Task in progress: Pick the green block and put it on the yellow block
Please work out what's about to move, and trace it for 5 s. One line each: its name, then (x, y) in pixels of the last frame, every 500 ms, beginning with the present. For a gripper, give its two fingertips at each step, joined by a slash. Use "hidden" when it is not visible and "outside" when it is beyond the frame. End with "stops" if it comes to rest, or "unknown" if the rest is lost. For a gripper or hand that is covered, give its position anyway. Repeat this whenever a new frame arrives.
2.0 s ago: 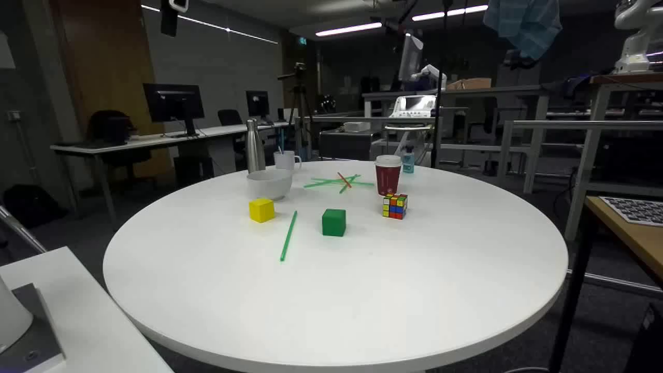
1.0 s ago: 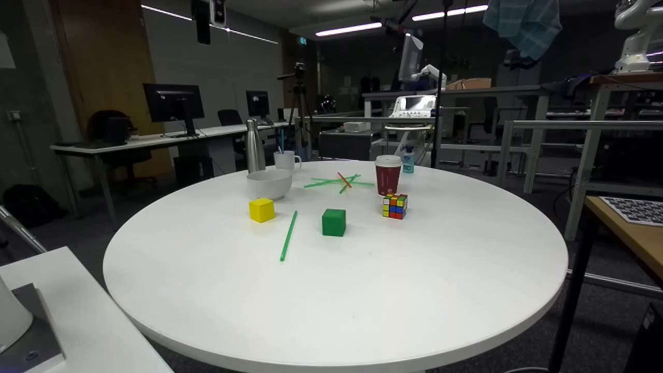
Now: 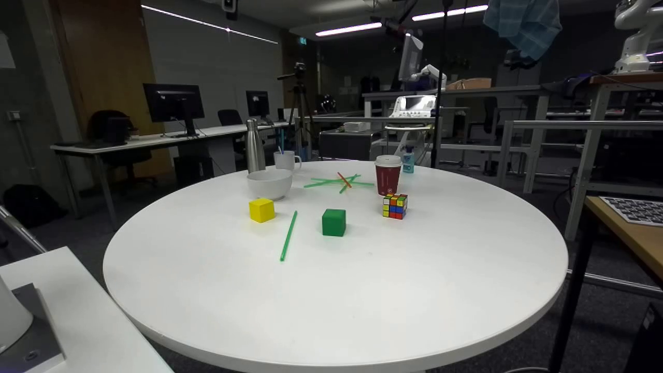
gripper: (231, 13)/(234, 21) (264, 39)/(261, 44) (276, 79)/(269, 80) (288, 102)/(276, 100) (331, 105)/(314, 103) (341, 111)/(324, 109) (341, 114)/(323, 111) (332, 147)/(315, 142) (333, 171)/(312, 166) (336, 184)/(312, 180) (342, 194)/(311, 191)

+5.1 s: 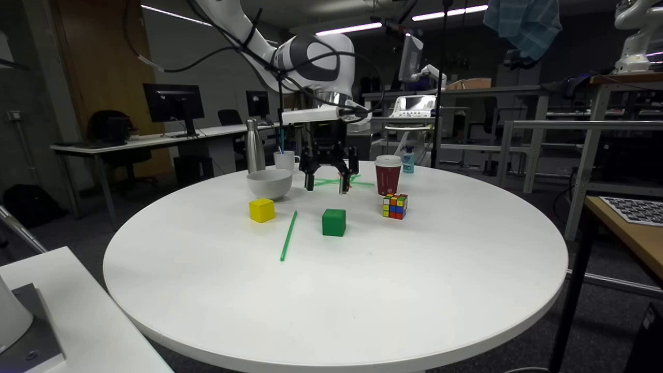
green block: (334, 223) (334, 223) (334, 223) (334, 223) (334, 223) (334, 223) (334, 223) (332, 223) (329, 222) (326, 218) (324, 202)
gripper: (343, 195)/(311, 192) (346, 199)/(311, 196) (352, 208)/(317, 205) (354, 215)/(319, 212) (352, 215)/(318, 211) (347, 217)/(314, 212) (345, 217)/(312, 213) (345, 221)/(311, 216) (336, 225)/(316, 222) (337, 221)/(317, 218) (336, 204)/(316, 202)

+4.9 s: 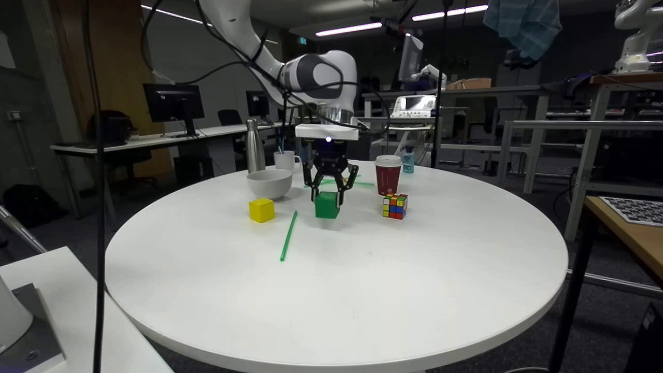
green block: (327, 205) (316, 194) (303, 187) (292, 186) (285, 185) (279, 185) (275, 185) (270, 186) (265, 186) (263, 190) (262, 193)
gripper: (338, 208)/(317, 206) (325, 197)/(307, 193) (311, 190)/(294, 185) (298, 189)/(284, 184) (289, 189)/(277, 184) (283, 188)/(273, 184) (277, 187)/(268, 183) (269, 187)/(262, 183) (266, 188)/(259, 184) (265, 194)/(258, 190) (265, 195)/(256, 190)

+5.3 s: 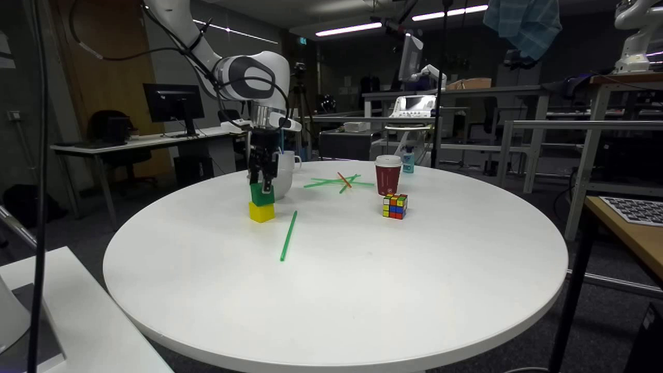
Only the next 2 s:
gripper: (266, 193)/(255, 187) (267, 191)/(255, 185) (272, 173)/(260, 167) (277, 158)/(266, 153) (280, 147)/(269, 142)

